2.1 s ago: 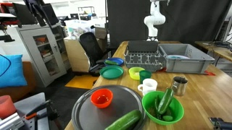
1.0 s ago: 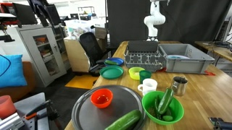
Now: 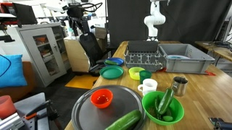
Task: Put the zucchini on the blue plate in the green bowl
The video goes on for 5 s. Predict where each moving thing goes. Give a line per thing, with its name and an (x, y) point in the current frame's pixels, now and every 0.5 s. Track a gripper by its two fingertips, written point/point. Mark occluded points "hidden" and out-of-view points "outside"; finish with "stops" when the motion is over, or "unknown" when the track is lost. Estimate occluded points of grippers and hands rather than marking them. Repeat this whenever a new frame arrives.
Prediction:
gripper: (86, 39)/(77, 36) (86, 38)/(77, 34) (93, 39)/(85, 36) (102, 45)/(96, 42) (102, 44)/(96, 41) (103, 47)/(101, 44) (106, 49)/(106, 44) (107, 50)/(109, 46) (106, 58)/(112, 54) (107, 62)/(113, 58) (108, 63)/(113, 60)

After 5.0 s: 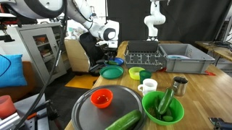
green zucchini piece: (111, 63) (112, 63) (113, 58) (114, 51) (116, 47) (117, 47) (115, 51) (118, 55) (129, 67) (140, 79) (145, 84)
gripper: (108, 63)/(113, 60) (110, 64)/(113, 62) (111, 60)/(113, 58) (111, 51)/(114, 49) (113, 45)/(116, 43) (115, 50)/(120, 47) (112, 52)/(117, 50) (115, 53)/(121, 51) (143, 64)/(151, 61) (139, 77)/(147, 77) (141, 80)/(149, 81)

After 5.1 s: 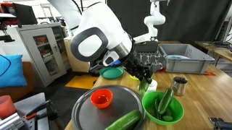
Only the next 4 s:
green zucchini piece: (145, 84) (154, 90) (158, 95) (157, 97) stops
gripper: (143, 80)/(150, 81) (152, 84)/(160, 86) (155, 90)/(163, 92) (155, 91)/(163, 93) (157, 93)/(165, 94) (153, 90)/(167, 92) (153, 74)/(171, 75) (129, 65)/(144, 63) (102, 69)/(117, 66)

